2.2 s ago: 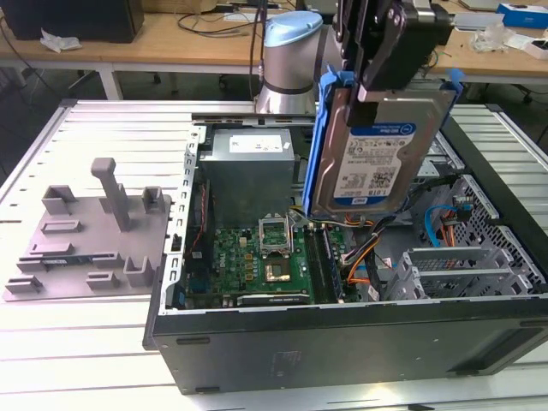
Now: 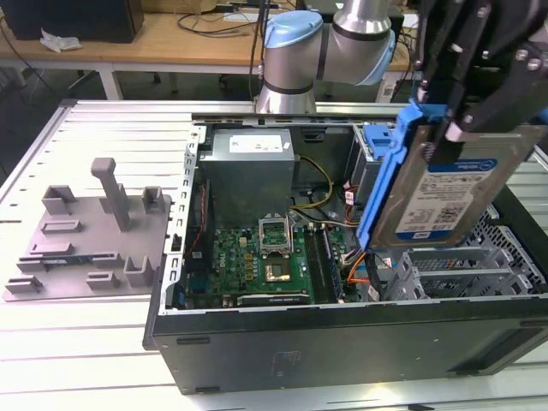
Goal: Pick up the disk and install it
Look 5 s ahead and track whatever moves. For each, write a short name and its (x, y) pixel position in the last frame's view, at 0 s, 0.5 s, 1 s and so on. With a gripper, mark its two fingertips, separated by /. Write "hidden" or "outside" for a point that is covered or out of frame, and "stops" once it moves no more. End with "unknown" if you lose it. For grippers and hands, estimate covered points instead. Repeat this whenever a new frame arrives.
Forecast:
hard disk in blue caddy: (445, 181) (481, 181) (494, 181) (495, 181) (497, 182) (499, 183) (500, 185) (499, 184) (497, 181) (496, 178) (497, 176)
gripper: (436, 140)/(452, 161) (472, 139)/(489, 160) (483, 138)/(501, 159) (485, 138)/(502, 159) (487, 140)/(504, 161) (489, 142)/(504, 164) (491, 144)/(506, 165) (490, 143)/(506, 164) (486, 138)/(502, 158) (483, 135)/(500, 154) (486, 135)/(502, 154)

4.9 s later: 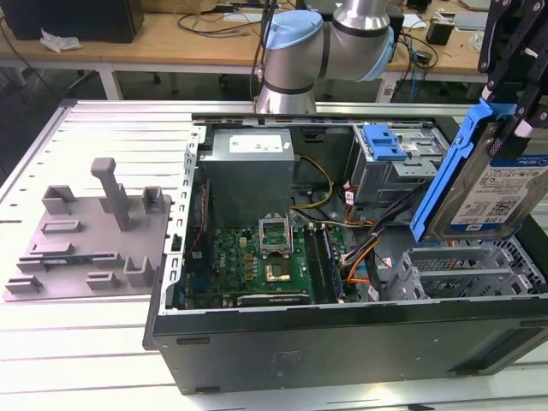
hard disk in blue caddy: (497, 177) (498, 177) (499, 179) (500, 180) (502, 181) (502, 183) (502, 186) (502, 189) (502, 192) (503, 195) (503, 197)
gripper: (486, 135)/(502, 154) (487, 136)/(503, 155) (488, 137)/(505, 157) (490, 139)/(507, 160) (491, 140)/(508, 160) (492, 141)/(509, 162) (492, 144)/(508, 165) (490, 149)/(506, 170) (490, 153)/(507, 174) (491, 155)/(507, 176) (490, 158)/(507, 179)

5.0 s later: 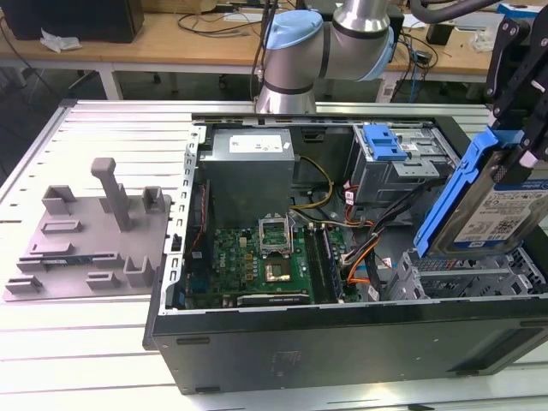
hard disk in blue caddy: (503, 197) (502, 199) (501, 200) (500, 202) (500, 204) (499, 206) (499, 208) (498, 210) (496, 215) (494, 219) (492, 223)
gripper: (490, 158)/(507, 179) (490, 160)/(506, 181) (489, 163)/(505, 184) (488, 164)/(504, 185) (487, 166)/(502, 187) (486, 168)/(501, 190) (486, 171)/(501, 192) (486, 173)/(501, 195) (484, 178)/(499, 199) (483, 181)/(498, 202) (479, 186)/(494, 208)

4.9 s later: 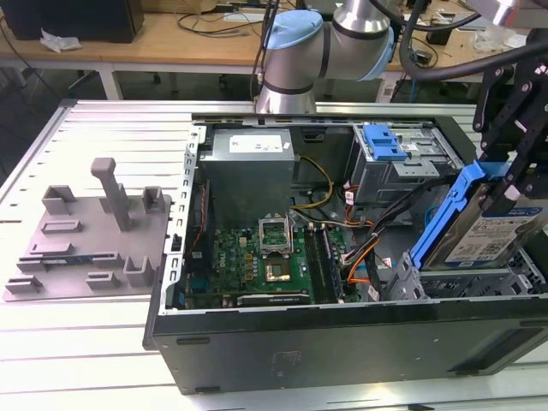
hard disk in blue caddy: (492, 222) (490, 226) (487, 230) (483, 235) (473, 248) (463, 260) (453, 272) (444, 282) stops
gripper: (480, 185)/(495, 207) (477, 191)/(491, 213) (474, 197)/(488, 218) (472, 202)/(485, 223) (470, 206)/(483, 228) (466, 202)/(486, 234) (466, 202)/(486, 234) (466, 202)/(486, 234) (466, 202)/(486, 234) (463, 198)/(484, 228) (464, 200)/(488, 226)

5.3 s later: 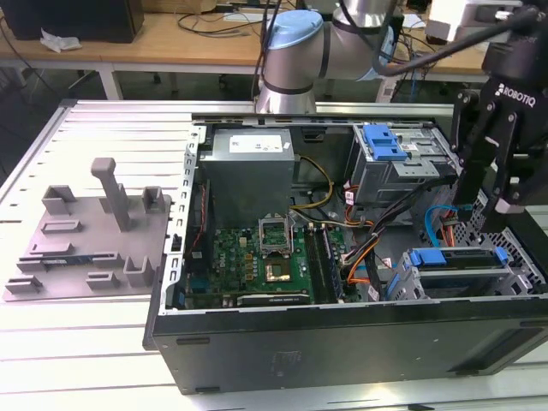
gripper: (465, 200)/(490, 224) (455, 184)/(478, 204) (450, 171)/(471, 188) (467, 164)/(489, 180) (483, 165)/(506, 180) (488, 167)/(512, 180) (492, 170)/(516, 182) (485, 171)/(508, 184) (486, 172)/(509, 184) (489, 169)/(510, 181) (484, 172)/(502, 184)

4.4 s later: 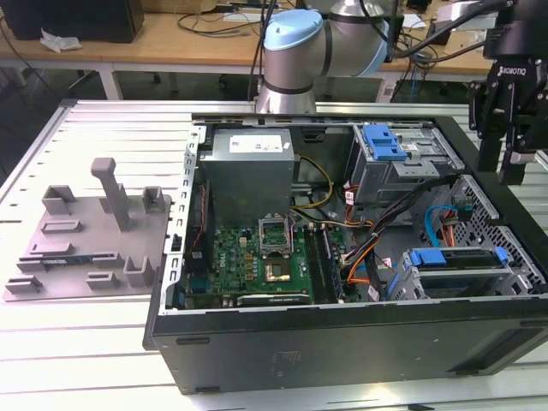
gripper: (489, 169)/(510, 181) (485, 171)/(504, 183) (482, 173)/(499, 184) (477, 171)/(494, 179) (469, 175)/(484, 183) (461, 183)/(472, 190) (461, 188)/(470, 193) (461, 193)/(470, 198) stops

